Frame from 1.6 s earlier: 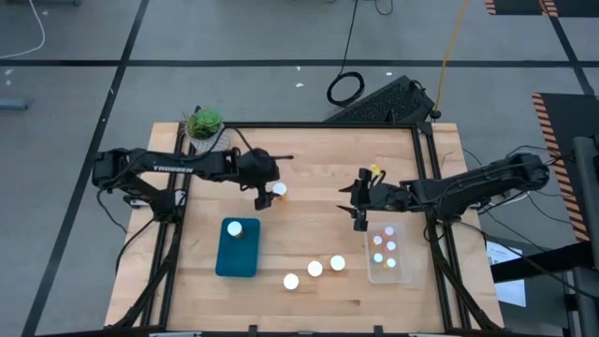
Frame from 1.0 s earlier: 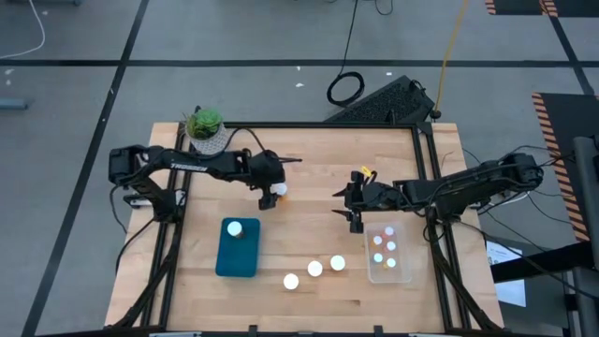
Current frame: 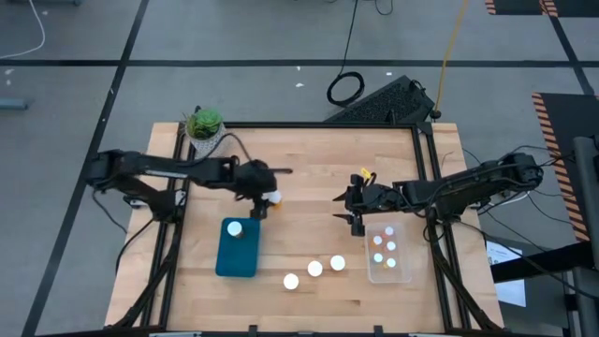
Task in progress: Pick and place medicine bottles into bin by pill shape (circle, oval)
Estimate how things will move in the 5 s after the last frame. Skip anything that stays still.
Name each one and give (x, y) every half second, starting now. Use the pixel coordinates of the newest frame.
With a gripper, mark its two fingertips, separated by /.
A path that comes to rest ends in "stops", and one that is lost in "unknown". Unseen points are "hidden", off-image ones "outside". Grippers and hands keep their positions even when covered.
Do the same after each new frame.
white-capped amber medicine bottle: (274, 198) (261, 217) (248, 235) hidden hidden hidden (251, 233) stops
robot's left gripper: (274, 192)/(275, 205) (247, 221)/(248, 234) (247, 225)/(249, 239) (251, 225)/(253, 238) (250, 223)/(253, 241) (247, 223)/(249, 244) (262, 247)/(262, 267) (282, 273)/(283, 296) (284, 278)/(286, 303) (290, 270)/(294, 295) (291, 271)/(294, 297)
robot's right gripper: (332, 214)/(332, 200) (330, 229)/(330, 215) (329, 229)/(329, 216) (329, 229)/(329, 215) (330, 232)/(329, 219) (332, 234)/(331, 221) (332, 234)/(331, 220) (335, 246)/(333, 232) (337, 251)/(335, 236) (337, 251)/(334, 236) (335, 246)/(333, 232)

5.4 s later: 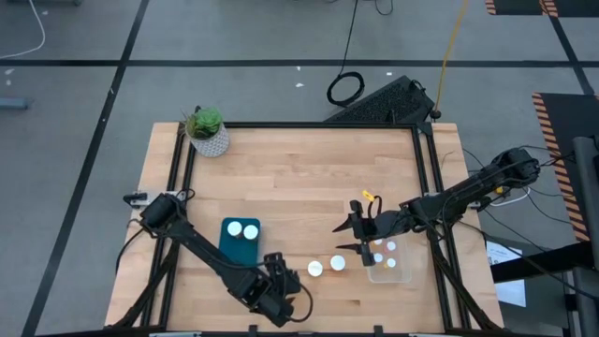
robot's left gripper: (290, 272)/(293, 297) (291, 273)/(293, 293) (292, 269)/(295, 290) (291, 273)/(293, 287) (279, 266)/(280, 282) (250, 245)/(252, 261) (236, 241)/(239, 255) (232, 241)/(236, 254) (230, 239)/(236, 254) (231, 237)/(237, 256) (265, 233)/(270, 255)

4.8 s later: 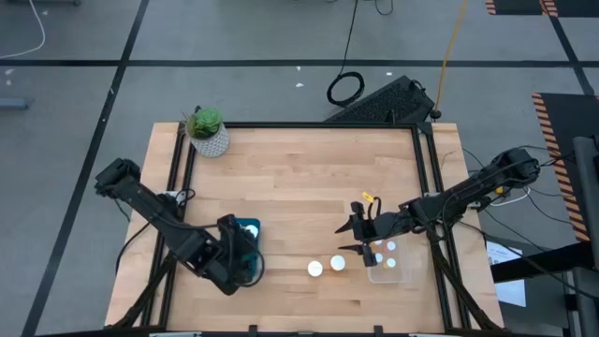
white-capped amber medicine bottle: (315, 270) (315, 270) (315, 270) (315, 270) (315, 270) (314, 270) (309, 267) (278, 251) (257, 247) (250, 247) (248, 248)
robot's left gripper: (251, 234)/(257, 255) (283, 238)/(286, 260) (306, 252)/(308, 274) (314, 254)/(315, 281) (315, 255)/(316, 281) (316, 262)/(317, 278) (309, 258)/(310, 273) (279, 241)/(281, 257) (257, 241)/(259, 256) (249, 240)/(253, 254) (250, 243)/(253, 256)
robot's right gripper: (338, 247)/(335, 233) (343, 255)/(340, 241) stops

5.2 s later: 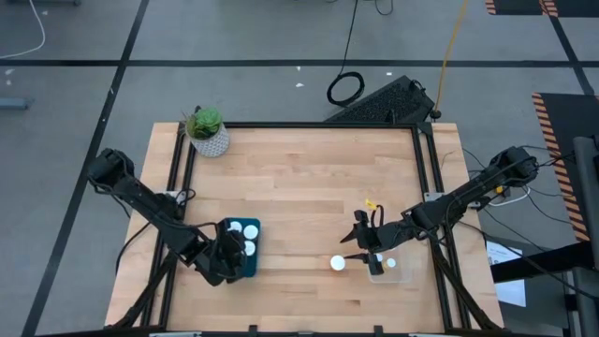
robot's left gripper: (248, 244)/(251, 257) (246, 240)/(250, 256) (247, 245)/(249, 262) (246, 243)/(248, 260) (265, 221)/(269, 239) (289, 223)/(293, 241) (313, 239)/(315, 258) (329, 251)/(329, 275) (331, 244)/(330, 267) (333, 251)/(333, 273) (332, 252)/(331, 271)
robot's right gripper: (343, 257)/(340, 243) (343, 257)/(340, 243) (343, 257)/(340, 243) (345, 258)/(342, 244) (349, 259)/(346, 245) (347, 263)/(345, 253) (337, 259)/(335, 250) (345, 252)/(343, 242) (352, 246)/(350, 236) stops

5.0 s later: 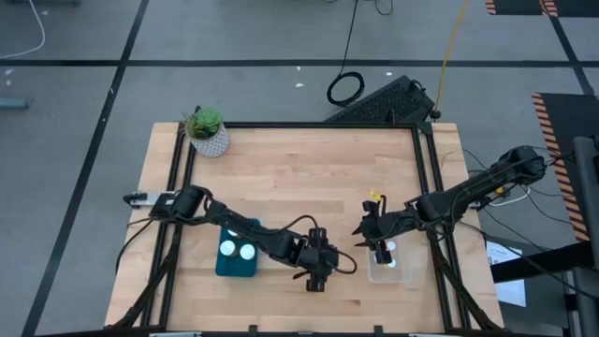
white-capped amber medicine bottle: hidden hidden hidden (264, 263) (244, 265) (232, 264) stops
robot's left gripper: (332, 252)/(331, 271) (330, 258)/(329, 272) (302, 256)/(303, 271) (264, 254)/(267, 269) (243, 258)/(248, 273) (227, 258)/(233, 272) (228, 259)/(234, 271) (227, 255)/(236, 270) (225, 255)/(233, 274) (233, 235)/(236, 252) (248, 212)/(248, 213)
robot's right gripper: (354, 245)/(352, 235) (354, 245)/(352, 235) (354, 245)/(352, 235) (353, 245)/(351, 235) (351, 246)/(349, 236) (349, 246)/(347, 236) (349, 246)/(347, 236) (352, 251)/(349, 241) (353, 253)/(350, 243) (350, 247)/(347, 238) (348, 218)/(348, 217)

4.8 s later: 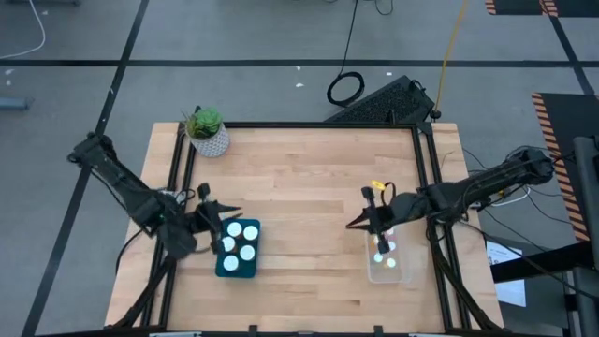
robot's right gripper: (346, 227)/(346, 227) (353, 210)/(353, 210) (362, 212)/(362, 212) (367, 211)/(367, 211) (370, 210)/(370, 210) (372, 203)/(372, 203) (377, 212)/(377, 212) (379, 214)/(379, 214) (377, 209)/(377, 209) (375, 203)/(375, 203) (375, 201)/(375, 201)

